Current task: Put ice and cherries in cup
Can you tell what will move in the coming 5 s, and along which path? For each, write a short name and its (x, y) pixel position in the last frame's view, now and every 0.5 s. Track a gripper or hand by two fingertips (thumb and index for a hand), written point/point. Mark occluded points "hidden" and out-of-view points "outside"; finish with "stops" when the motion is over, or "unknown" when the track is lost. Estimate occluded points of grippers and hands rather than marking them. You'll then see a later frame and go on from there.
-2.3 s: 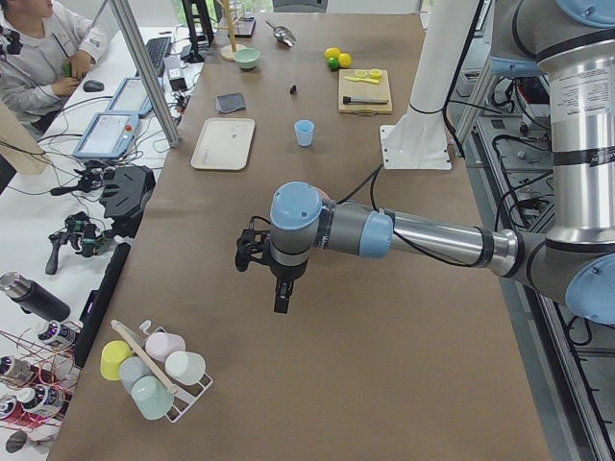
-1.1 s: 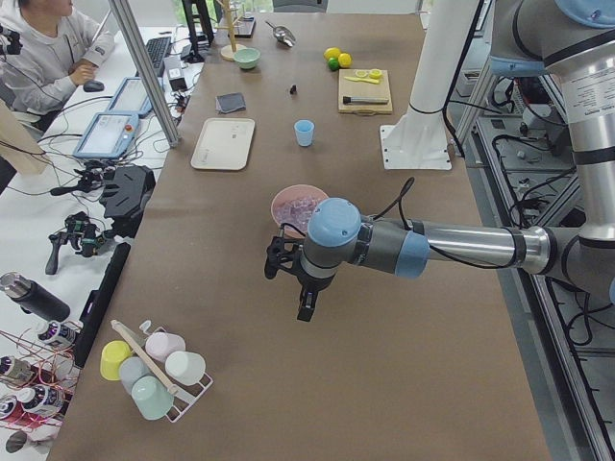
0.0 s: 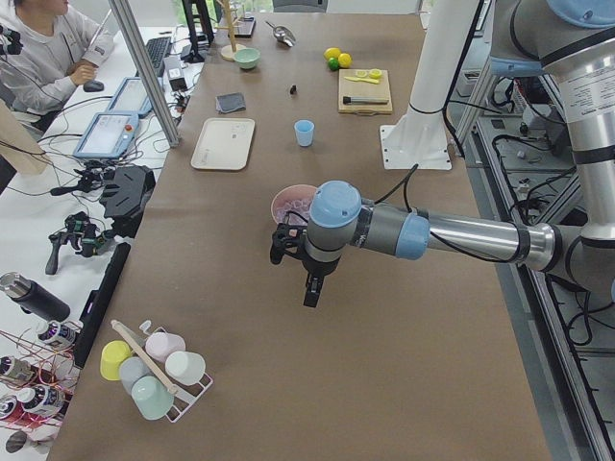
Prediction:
clear ice cube: hidden hidden hidden hidden hidden (312, 222) (312, 222) (312, 222) (312, 222) (312, 222) (310, 207)
hand on the left: (90, 66)/(96, 70) (90, 66)/(96, 70) (90, 66)/(96, 70) (90, 64)/(97, 70) (90, 64)/(97, 70) (88, 66)/(94, 72) (78, 72)/(83, 79) (67, 79)/(73, 86) outside outside outside
hand on the right: (73, 66)/(80, 72) (73, 66)/(79, 72) (73, 65)/(79, 72) (73, 64)/(79, 70) (75, 65)/(80, 71) (75, 67)/(80, 73) (68, 70)/(74, 78) (62, 74)/(68, 83) (51, 69)/(56, 80) (39, 64)/(44, 76) (35, 63)/(40, 75)
robot's left gripper: (309, 301)/(316, 269) (312, 301)/(319, 268) (309, 291)/(316, 260) (299, 252)/(305, 223) (297, 216)/(307, 192) (303, 215)/(311, 195) (309, 218)/(317, 202) (311, 219)/(317, 206) (312, 220)/(316, 211) stops

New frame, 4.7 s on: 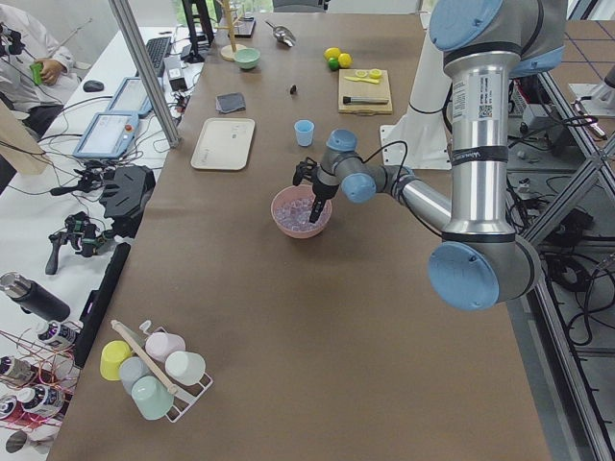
clear ice cube: (312, 222) (309, 200) (306, 178) (303, 157) (298, 140) (293, 123) (293, 120) (296, 123) (300, 126) hidden hidden
robot's left gripper: (312, 222)/(316, 212) (313, 224)/(315, 216) (309, 209)/(311, 204) (304, 149)/(305, 143) (300, 117)/(301, 112) (292, 115)/(292, 111) (295, 119)/(295, 114) (297, 124)/(298, 120) (302, 124)/(303, 119) (300, 124)/(304, 109) (289, 141)/(297, 126)
robot's right gripper: (326, 10)/(321, 5) (326, 10)/(321, 5) (325, 10)/(321, 5) (325, 10)/(320, 5) (317, 13)/(311, 8) (312, 19)/(306, 14) (313, 20)/(307, 16) (313, 21)/(307, 16) (314, 21)/(308, 16) (309, 25)/(305, 21) (305, 30)/(301, 25)

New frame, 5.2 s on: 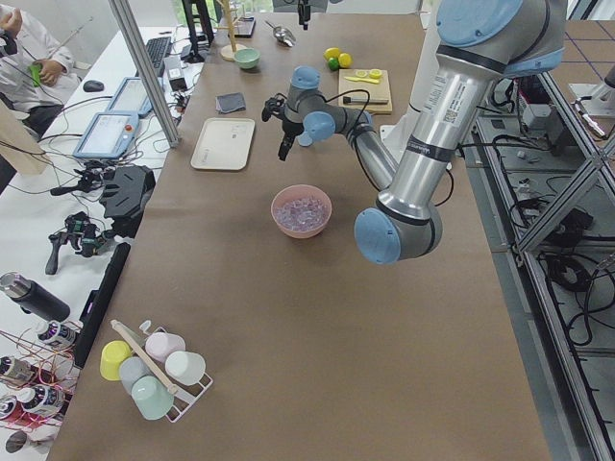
clear ice cube: (308, 218) (308, 218) (308, 218) (308, 218) (308, 218) (308, 218) (308, 218) (308, 213) (306, 192) (305, 167) (304, 136)
robot's left gripper: (283, 158)/(291, 142) (285, 190)/(291, 171) (299, 208)/(303, 190) (308, 215)/(311, 200) (310, 217)/(312, 205) (309, 218)/(311, 207) (309, 218)/(311, 209) (309, 217)/(310, 212) (308, 202)/(309, 198) (308, 158)/(309, 154) (308, 128)/(308, 124)
robot's right gripper: (306, 30)/(302, 25) (309, 30)/(305, 25) (313, 29)/(308, 25) stops

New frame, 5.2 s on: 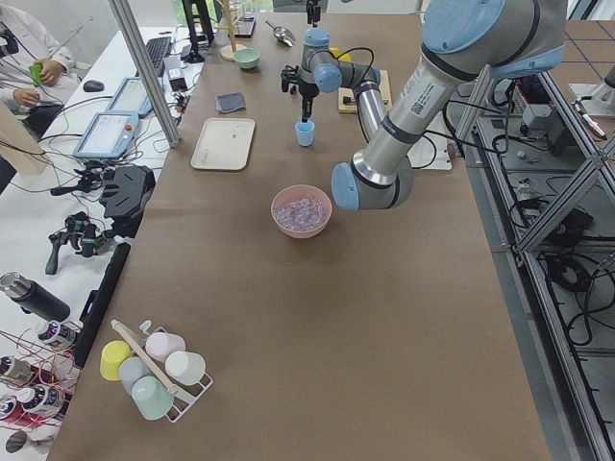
hand on the left: (35, 91)/(39, 98) (41, 112)/(48, 119) (40, 115)/(47, 123) stops
robot's left gripper: (305, 122)/(305, 118) (306, 123)/(306, 119) (305, 122)/(305, 119) (304, 123)/(304, 119) (305, 125)/(305, 110) (300, 139)/(302, 124) (291, 165)/(298, 150) (303, 187)/(305, 168) (312, 186)/(304, 167) (311, 189)/(297, 173) (308, 192)/(295, 183)

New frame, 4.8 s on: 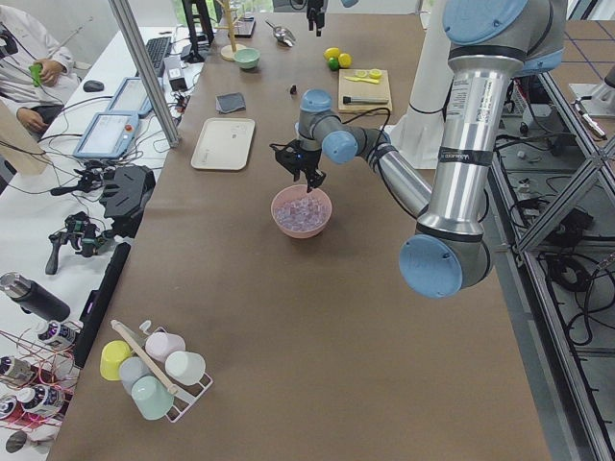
clear ice cube: (311, 206) (311, 206) (311, 206) (311, 206) (311, 206) (311, 204) (310, 195) (309, 186) (308, 173) (308, 151) (308, 130)
hand on the left: (40, 116)/(47, 125) (40, 116)/(47, 125) (40, 116)/(47, 125) (40, 116)/(47, 125) (40, 90)/(47, 99) (40, 67)/(47, 74) (38, 65)/(45, 72) (37, 63)/(43, 70) stops
hand on the right: (35, 62)/(39, 75) (35, 62)/(39, 75) (35, 62)/(40, 75) (52, 49)/(52, 64) (44, 50)/(47, 64) (35, 51)/(41, 65) (34, 49)/(38, 62) stops
robot's left gripper: (310, 192)/(296, 180) (305, 196)/(292, 188) (303, 201)/(290, 193) (308, 202)/(295, 194) (310, 205)/(297, 198) (313, 206)/(301, 199) (312, 205)/(303, 200) (312, 193)/(306, 190) (311, 165)/(305, 161) (313, 133)/(309, 129) (314, 119)/(311, 115)
robot's right gripper: (319, 37)/(312, 31) (315, 41)/(307, 35) (313, 41)/(305, 36) (312, 42)/(304, 36) (312, 41)/(304, 36) (313, 41)/(305, 36) (313, 41)/(306, 36) (314, 41)/(307, 36) (314, 41)/(307, 37) (307, 44)/(302, 40) (304, 48)/(300, 43)

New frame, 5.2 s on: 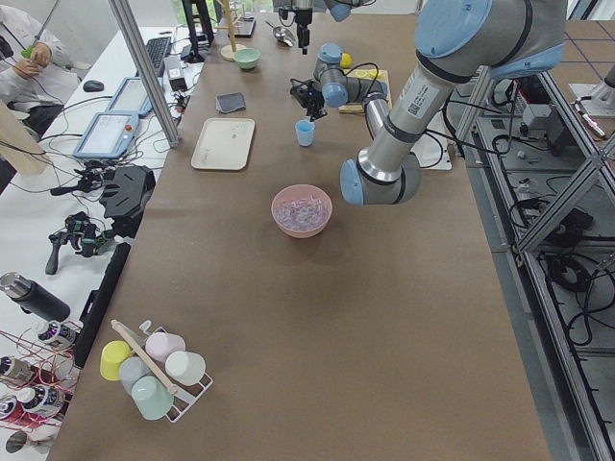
robot's left gripper: (312, 121)/(309, 116) (310, 117)/(307, 112) (309, 123)/(306, 119) (311, 124)/(303, 108) (310, 122)/(302, 104) stops
robot's right gripper: (305, 54)/(301, 48) (306, 62)/(303, 56) (309, 70)/(305, 63) (308, 83)/(304, 75) (295, 93)/(294, 84) (293, 91)/(293, 84) (293, 93)/(293, 88) (292, 92)/(293, 87) stops

